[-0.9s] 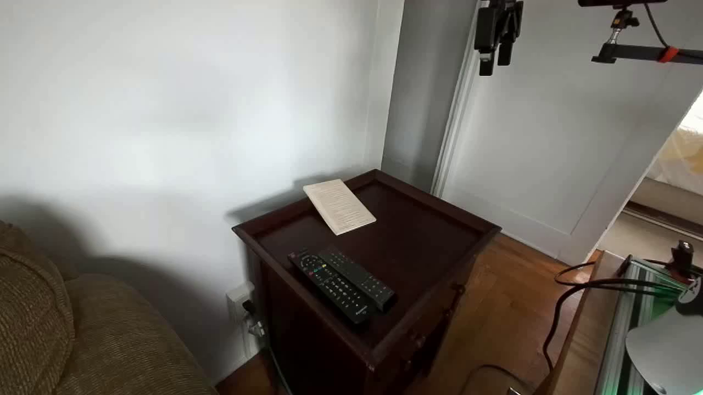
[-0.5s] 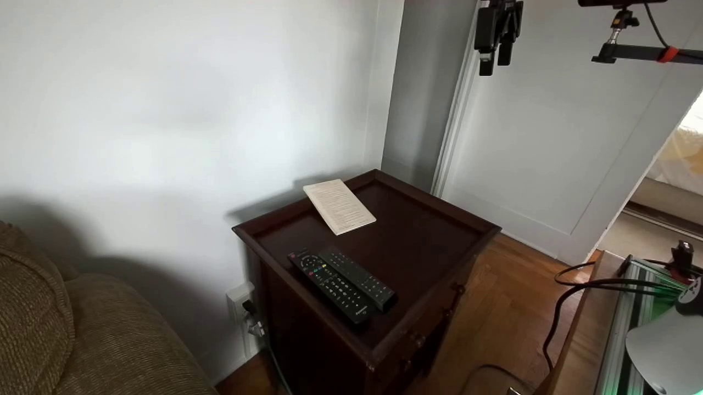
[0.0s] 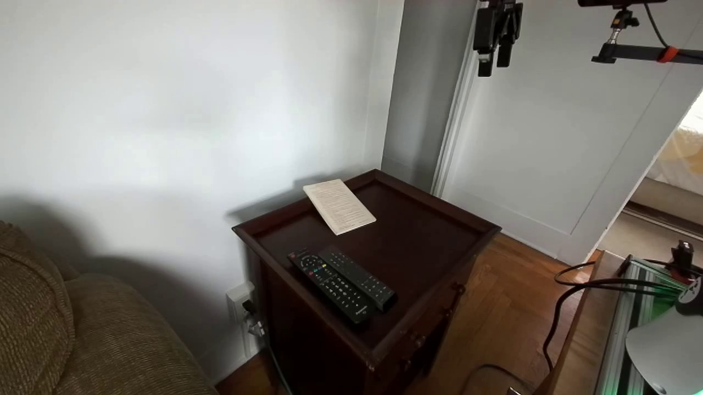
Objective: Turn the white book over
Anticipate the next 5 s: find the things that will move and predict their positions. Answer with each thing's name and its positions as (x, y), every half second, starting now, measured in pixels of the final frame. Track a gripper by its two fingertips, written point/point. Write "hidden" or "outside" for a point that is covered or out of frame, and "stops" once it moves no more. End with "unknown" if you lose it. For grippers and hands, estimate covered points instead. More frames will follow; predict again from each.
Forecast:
gripper: (502, 68)/(486, 76) (447, 111)/(432, 110) (402, 136)/(388, 126) (394, 147)/(379, 136) (388, 162)/(371, 153) (375, 176)/(359, 172) (368, 187)/(352, 184) (360, 192)/(344, 189) (352, 196)/(337, 192) (343, 199)/(337, 197) (336, 192)/(334, 191)

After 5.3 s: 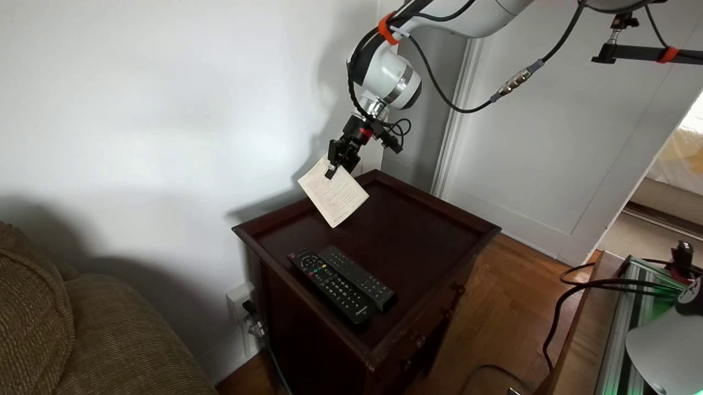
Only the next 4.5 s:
white book: (332, 191) (336, 176) (360, 179) (383, 184) (377, 196) (375, 203) (368, 211) stops
gripper: (332, 179)/(330, 179) (333, 162)/(330, 161) (355, 165)/(351, 166) (375, 171)/(372, 173) (367, 184)/(365, 186) (359, 183)/(351, 189) (349, 170)/(327, 180) (352, 157)/(325, 161) (369, 151)/(341, 153) (379, 145)/(350, 147)

